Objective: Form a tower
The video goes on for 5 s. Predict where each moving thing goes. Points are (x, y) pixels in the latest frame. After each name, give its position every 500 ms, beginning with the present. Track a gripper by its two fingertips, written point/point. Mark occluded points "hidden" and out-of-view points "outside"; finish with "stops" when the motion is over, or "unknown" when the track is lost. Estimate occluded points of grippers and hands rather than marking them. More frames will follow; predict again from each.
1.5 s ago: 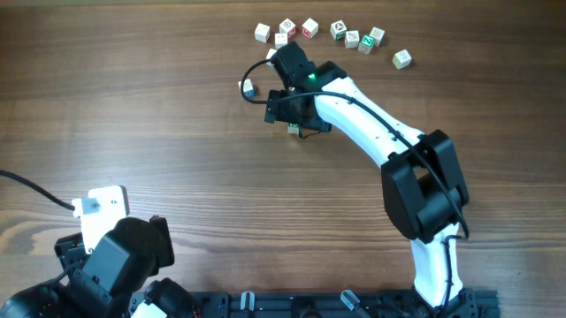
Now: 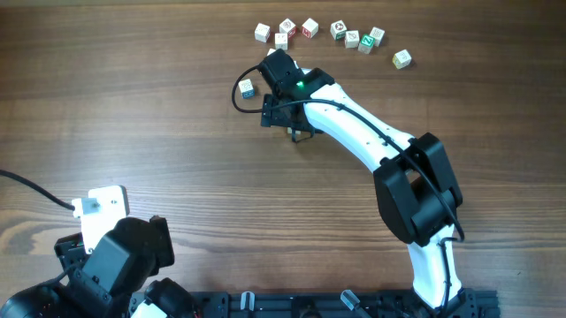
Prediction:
right gripper: (289, 109)/(303, 110) (288, 106)/(302, 108) (287, 105)/(301, 107) (287, 105)/(301, 107) (287, 107)/(301, 109) (288, 110)/(302, 111) (288, 113)/(303, 114) (286, 114)/(305, 115) (280, 113)/(311, 115) (296, 81)/(343, 85) (368, 104)/(419, 115)

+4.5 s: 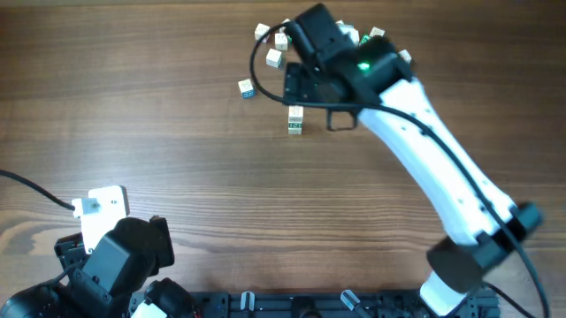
left gripper: (97, 235)/(157, 217) (97, 235)/(157, 217) (97, 235)/(157, 217) (97, 235)/(157, 217) (97, 235)/(157, 217) (97, 235)/(157, 217) (97, 235)/(157, 217) (97, 235)/(157, 217) (97, 235)/(157, 217) (97, 235)/(157, 217) (106, 214)/(162, 198)
right gripper: (296, 81)/(343, 85) (368, 104)/(419, 115) (371, 94)/(423, 104) (425, 126)/(485, 132) (446, 150)/(508, 151) (428, 157)/(481, 158) (424, 157)/(473, 163) stops

